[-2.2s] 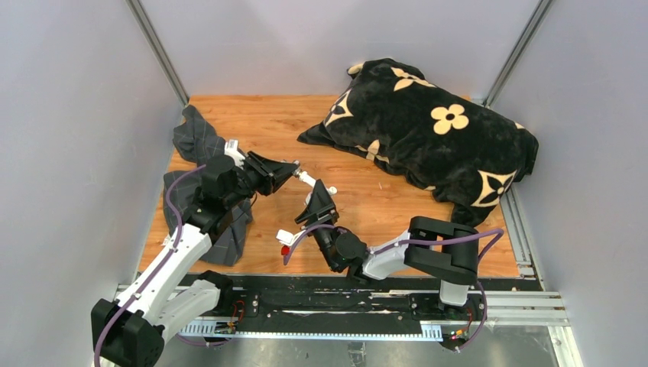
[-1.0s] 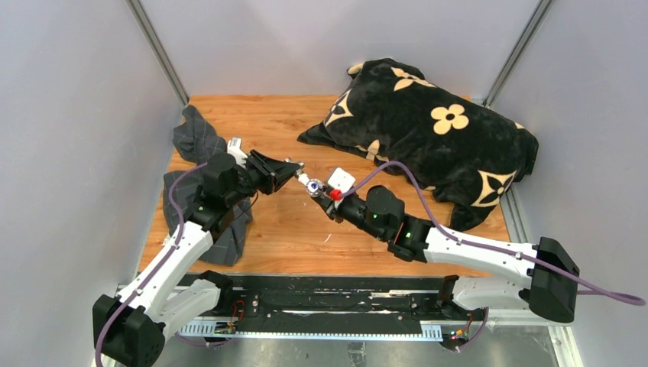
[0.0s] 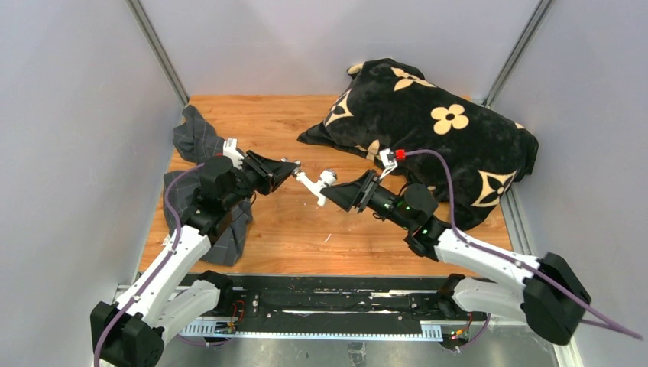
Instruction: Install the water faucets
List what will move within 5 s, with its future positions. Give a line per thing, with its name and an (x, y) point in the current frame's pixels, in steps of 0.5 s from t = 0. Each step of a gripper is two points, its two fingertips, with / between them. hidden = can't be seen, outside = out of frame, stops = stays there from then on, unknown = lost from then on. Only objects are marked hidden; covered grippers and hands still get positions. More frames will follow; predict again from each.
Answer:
robot's right gripper: (322, 189)/(329, 187) (328, 180)/(345, 174) (299, 216)/(317, 187) (304, 202)/(312, 185) (309, 187)/(310, 186) (305, 190)/(306, 189) (317, 191)/(336, 169) (315, 188)/(329, 171) (320, 184)/(324, 179) stops

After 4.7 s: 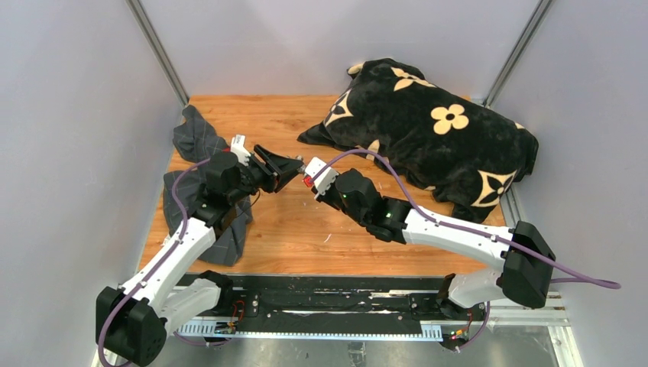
white faucet with metal fitting: (315, 176) (314, 179) (311, 184) (306, 191) (306, 194) (305, 186) (305, 185) (305, 184) (303, 178) (303, 178) (305, 189)
robot's left gripper: (297, 171)/(301, 161) (300, 167)/(303, 160) (301, 168)/(303, 165) (299, 160)/(300, 156) (296, 164)/(297, 160) (291, 158)/(291, 154) (289, 156)/(290, 152) (289, 156)/(290, 151) (287, 158)/(288, 153) (288, 160)/(289, 156) (289, 169)/(290, 164)
robot's right gripper: (322, 184)/(326, 179) (320, 186)/(324, 181) (317, 196)/(321, 191) (304, 195)/(302, 195) (330, 197)/(334, 192) (318, 215)/(327, 205) (297, 207)/(304, 194) (299, 218)/(302, 199) (301, 214)/(306, 193) (300, 192)/(308, 177) (314, 176)/(322, 172)

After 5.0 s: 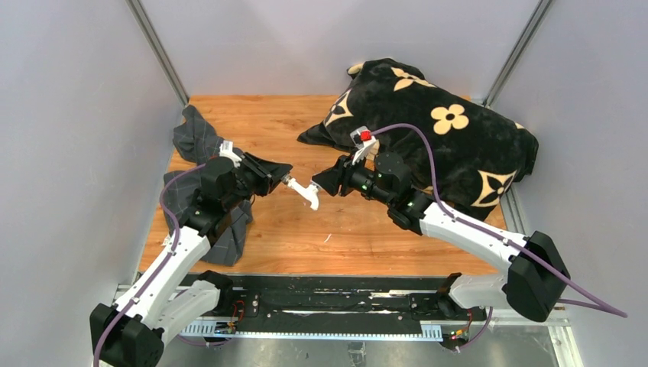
robot's right gripper: (314, 176)/(322, 172) (333, 174)/(340, 170) (324, 180)/(325, 179) (320, 180)/(321, 179) (312, 182)/(313, 181) (326, 175)/(327, 175) (329, 176)/(330, 176) (300, 186)/(300, 185) (325, 193)/(335, 182) (305, 221)/(319, 196) (299, 199)/(310, 185)

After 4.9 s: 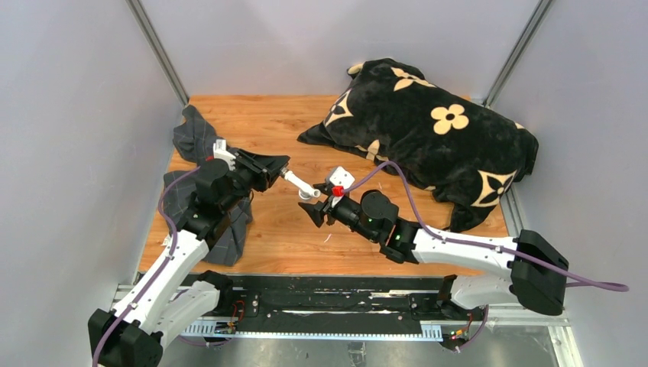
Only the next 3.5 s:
white faucet with metal fitting: (301, 185) (300, 184) (301, 179) (302, 179) (304, 162) (291, 151) stops
robot's left gripper: (286, 161)/(287, 156) (286, 160)/(286, 155) (286, 160)/(287, 155) (283, 159)/(284, 153) (289, 143)/(292, 139) (282, 126)/(286, 123) (271, 133)/(288, 119) (266, 134)/(289, 125)
robot's right gripper: (299, 202)/(312, 186) (298, 190)/(304, 183) (305, 182)/(308, 179) (304, 174)/(306, 175) (356, 170)/(373, 169) (382, 185)/(403, 184) (387, 192)/(409, 191) (384, 179)/(412, 179)

